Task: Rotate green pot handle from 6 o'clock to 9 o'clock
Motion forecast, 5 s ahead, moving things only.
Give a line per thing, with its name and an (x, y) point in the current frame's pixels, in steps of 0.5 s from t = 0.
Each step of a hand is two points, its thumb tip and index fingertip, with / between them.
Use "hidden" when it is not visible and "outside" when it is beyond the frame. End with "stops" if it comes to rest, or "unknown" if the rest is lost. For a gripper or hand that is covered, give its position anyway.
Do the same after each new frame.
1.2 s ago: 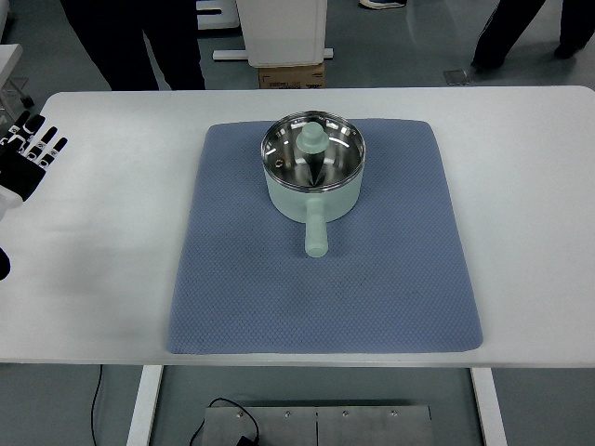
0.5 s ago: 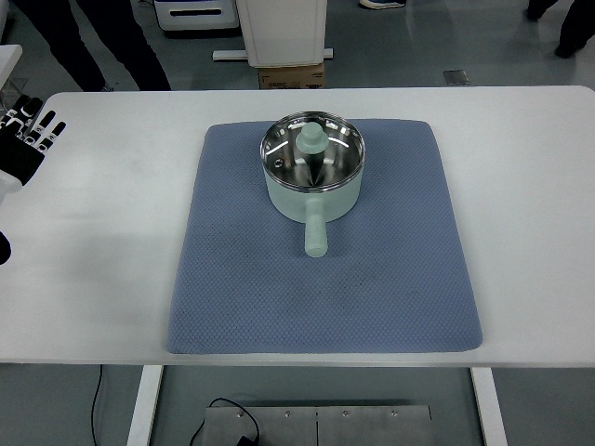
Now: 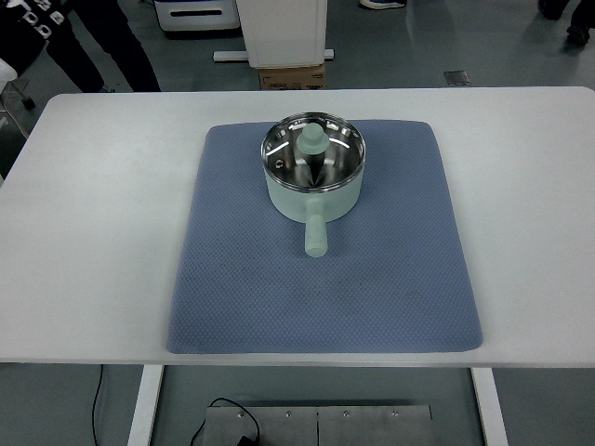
green pot with glass lid: (313, 173) (313, 173) (313, 173) (312, 173) (310, 172) (308, 172) (307, 171) (305, 171) stops
black and white robot hand: outside (297, 75)/(314, 40) (378, 213)/(428, 138) (353, 259)/(403, 197) (325, 268)/(373, 209) (297, 276)/(345, 219) (271, 275)/(317, 218) (245, 274)/(290, 218) (219, 262)/(259, 206) (205, 247)/(240, 193) (213, 212)/(246, 158)

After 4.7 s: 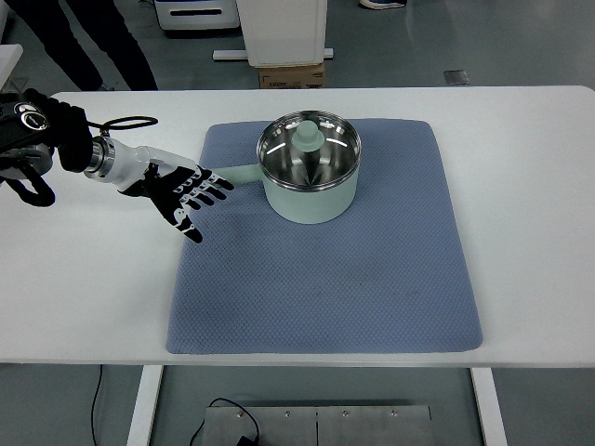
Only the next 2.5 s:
black and white robot hand: (200, 242)/(233, 189) (220, 196)/(253, 141) (240, 150)/(272, 93) (257, 76)/(271, 22) (89, 45)/(110, 12) (23, 89)/(43, 66)

